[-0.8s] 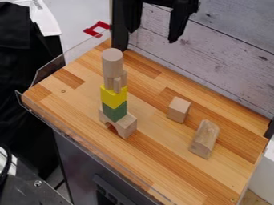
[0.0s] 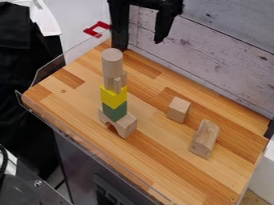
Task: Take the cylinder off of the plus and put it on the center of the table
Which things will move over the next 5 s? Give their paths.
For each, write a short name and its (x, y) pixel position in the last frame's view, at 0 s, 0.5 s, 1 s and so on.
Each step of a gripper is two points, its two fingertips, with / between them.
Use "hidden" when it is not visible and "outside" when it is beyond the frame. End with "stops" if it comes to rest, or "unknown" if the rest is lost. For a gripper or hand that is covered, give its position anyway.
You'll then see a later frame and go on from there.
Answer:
wooden cylinder: (113, 63) (113, 63) (113, 63) (113, 63) (113, 63) (113, 62) (117, 48) (145, 29) (151, 52) (153, 74) (155, 86)
black gripper: (116, 33)/(158, 43) (99, 35)/(140, 45) (89, 39)/(128, 49) (88, 48)/(127, 56) (91, 55)/(128, 64) (96, 56)/(125, 62) (103, 43)/(127, 48) (131, 24)/(155, 31) (139, 47)/(161, 53) (142, 70)/(162, 76) (144, 82)/(163, 89)

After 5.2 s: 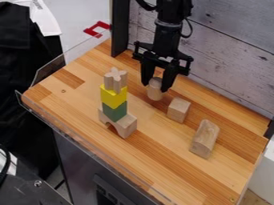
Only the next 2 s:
wooden cylinder: (155, 89) (155, 98) stops
black gripper: (145, 85)/(164, 92) (144, 94)/(162, 101) (138, 80)/(162, 88) (131, 60)/(162, 69) (127, 48)/(161, 58)

